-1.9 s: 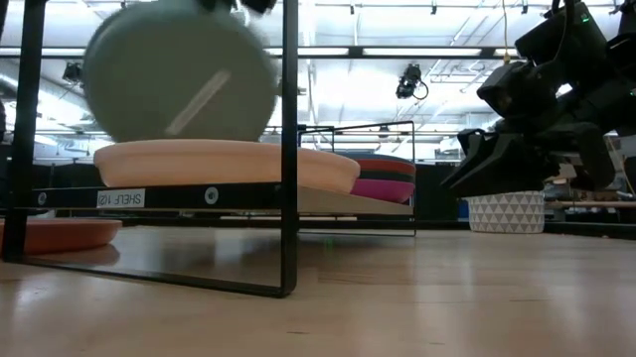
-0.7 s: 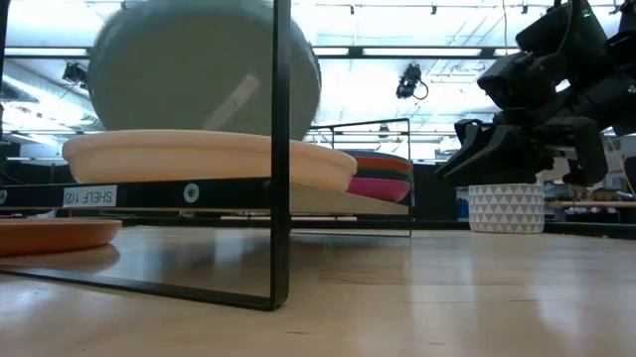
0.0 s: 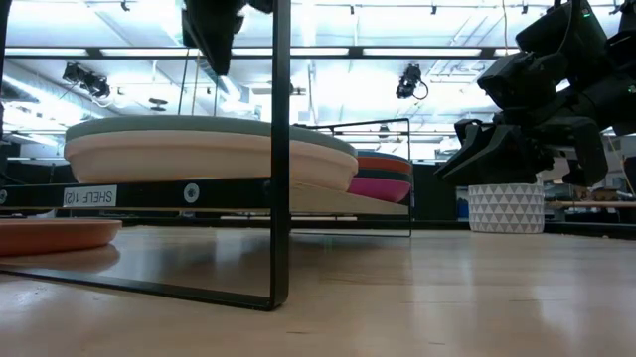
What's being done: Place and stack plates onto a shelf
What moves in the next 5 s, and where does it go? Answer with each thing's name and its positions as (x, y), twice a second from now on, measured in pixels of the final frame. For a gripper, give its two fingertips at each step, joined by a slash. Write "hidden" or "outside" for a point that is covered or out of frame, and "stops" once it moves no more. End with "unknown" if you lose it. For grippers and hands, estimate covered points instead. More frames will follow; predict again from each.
green plate: (211, 148) (211, 148) (211, 148) (211, 148) (211, 148) (211, 148) (276, 144) (317, 142) (321, 142) (316, 143) (274, 142)
orange plate: (36, 236) (36, 236) (36, 236) (36, 236) (36, 236) (39, 236) (87, 133) (140, 65) (201, 52) (250, 44) (253, 56)
peach plate: (210, 162) (210, 162) (210, 162) (210, 162) (210, 162) (210, 162) (275, 160) (316, 159) (320, 159) (315, 159) (273, 158)
robot's left gripper: (224, 76)/(225, 72) (230, 108)/(230, 106) (207, 119)/(206, 117) (123, 163)/(122, 163) (72, 207)/(70, 210) (59, 230)/(58, 233) (63, 178)/(63, 179) (142, 81)/(142, 80) (209, 90)/(209, 88) (235, 95)/(236, 94) (232, 104)/(233, 103)
robot's right gripper: (443, 182)/(435, 179) (445, 186)/(437, 183) (446, 188)/(438, 185) (446, 186)/(437, 183) (443, 181)/(435, 179) (443, 181)/(435, 178) (443, 181)/(435, 178) (443, 182)/(435, 179) (516, 193)/(495, 193) (505, 169)/(479, 166) (451, 179)/(427, 173)

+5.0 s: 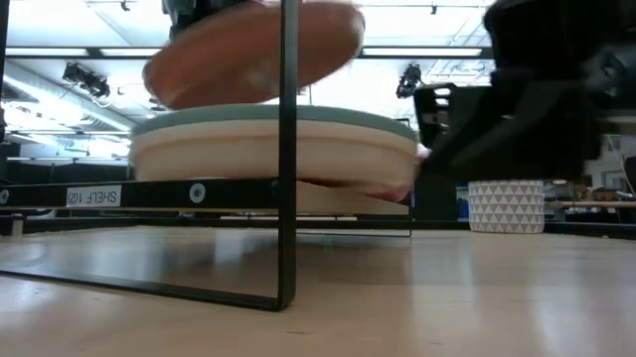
green plate: (274, 142) (241, 148) stops
orange plate: (253, 56) (230, 94) (229, 131) (234, 133) stops
peach plate: (273, 158) (240, 162) stops
robot's left gripper: (232, 104)/(233, 103) (217, 138)/(218, 137) (213, 148)/(216, 138) outside outside outside outside outside outside outside outside
robot's right gripper: (451, 179)/(427, 173) (406, 183)/(389, 178) (408, 184)/(390, 179) (407, 204)/(390, 198) (414, 194)/(399, 189) (456, 190)/(434, 186) (496, 174)/(467, 171) (496, 170)/(466, 168) (508, 172)/(477, 171) stops

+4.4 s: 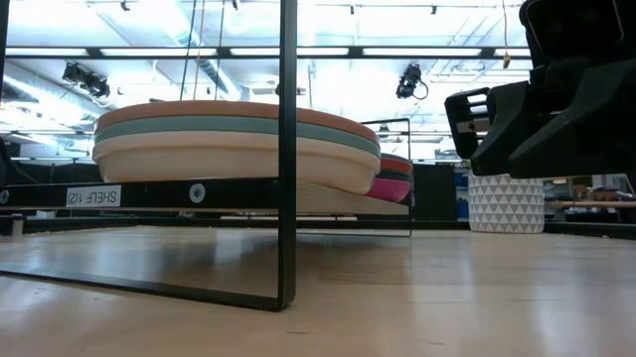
green plate: (237, 148) (237, 148) (237, 148) (237, 148) (237, 148) (233, 147) (231, 146) (231, 146) (214, 148) stops
orange plate: (237, 134) (237, 134) (237, 134) (237, 134) (237, 134) (233, 132) (231, 131) (231, 131) (214, 134) stops
peach plate: (237, 163) (237, 163) (237, 163) (237, 163) (237, 163) (232, 161) (230, 161) (230, 161) (213, 162) stops
beige plate: hidden hidden hidden (231, 2) (244, 46) (239, 78) (233, 105) (231, 117) (214, 120) stops
robot's left gripper: outside outside outside (216, 32)/(217, 31) (208, 106)/(208, 105) (183, 135)/(186, 131) (182, 137)/(193, 123) (194, 104)/(202, 86) (219, 88)/(228, 68) (246, 76)/(248, 66) (228, 69)/(228, 69)
robot's right gripper: (507, 172)/(476, 171) (508, 176)/(477, 175) (507, 172)/(476, 171) (508, 175)/(477, 174) (508, 177)/(477, 176) (508, 176)/(477, 174) (530, 129)/(491, 133) (470, 108)/(439, 113) (374, 144)/(358, 144) (460, 85)/(449, 90) (495, 87)/(488, 91)

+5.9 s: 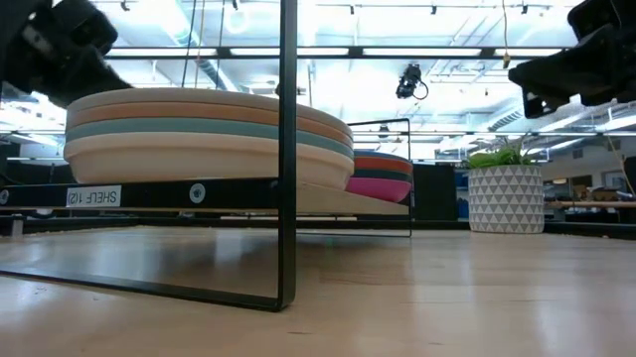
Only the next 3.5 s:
robot's left gripper: (158, 101)/(158, 101) (132, 108)/(132, 108) (68, 52)/(68, 52) (48, 31)/(43, 28) stops

